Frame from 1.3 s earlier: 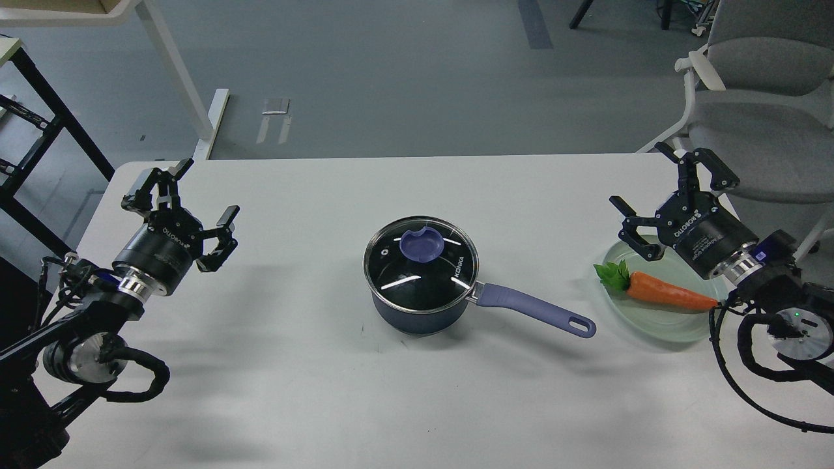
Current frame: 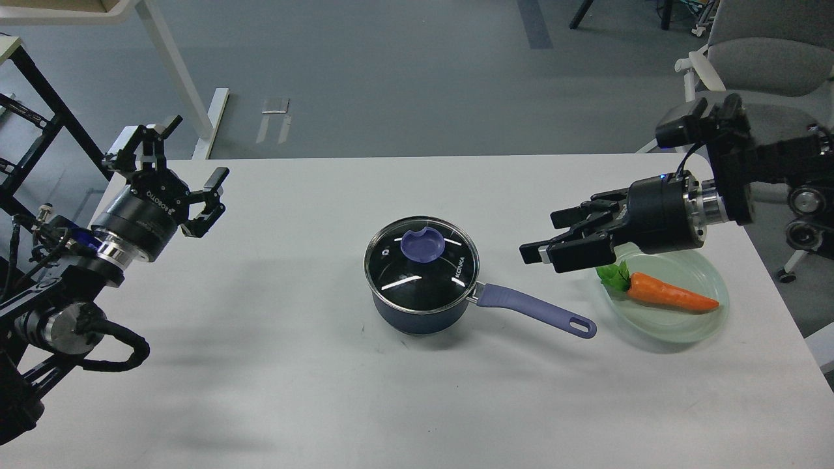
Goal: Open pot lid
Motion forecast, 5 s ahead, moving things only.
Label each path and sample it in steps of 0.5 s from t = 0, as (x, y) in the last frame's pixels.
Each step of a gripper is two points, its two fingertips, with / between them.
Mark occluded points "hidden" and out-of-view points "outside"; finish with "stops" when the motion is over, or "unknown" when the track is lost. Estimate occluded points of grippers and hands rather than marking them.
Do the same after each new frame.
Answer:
glass lid with purple knob: (421, 263) (421, 263) (421, 263) (421, 263) (421, 263) (423, 260) (421, 261) (421, 261) (420, 261) (422, 261) (378, 266)
robot's left gripper: (171, 120)/(216, 167) (176, 115)/(221, 163) (178, 113)/(223, 161) (183, 112)/(229, 160) (190, 112)/(234, 160) (279, 91)/(290, 133) (449, 208)/(420, 166) (452, 246)/(430, 197) (434, 265)/(411, 221) (436, 255)/(425, 235) (419, 232)/(409, 210)
robot's right gripper: (529, 241)/(558, 216) (523, 305)/(543, 260) (532, 331)/(550, 293) (535, 328)/(546, 306) stops

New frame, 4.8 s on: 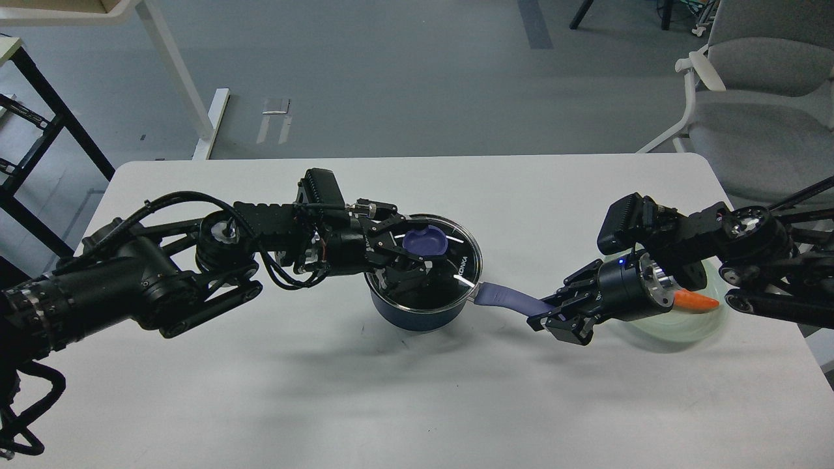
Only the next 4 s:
glass lid with purple knob: (424, 262) (332, 270) (241, 278) (210, 291) (211, 299) stops
robot's left gripper: (439, 255)/(429, 234) (349, 202)/(336, 181) (239, 266)/(224, 247) (217, 289)/(199, 271) (221, 302)/(187, 267) (210, 183)/(187, 206) (175, 105)/(184, 155) (171, 102)/(204, 153) unknown
robot's right gripper: (534, 323)/(541, 308) (534, 323)/(541, 308) (535, 322)/(543, 307) (536, 322)/(543, 307) (535, 322)/(542, 307) (535, 331)/(553, 295) (524, 225)/(556, 203) (620, 67)/(614, 118) unknown

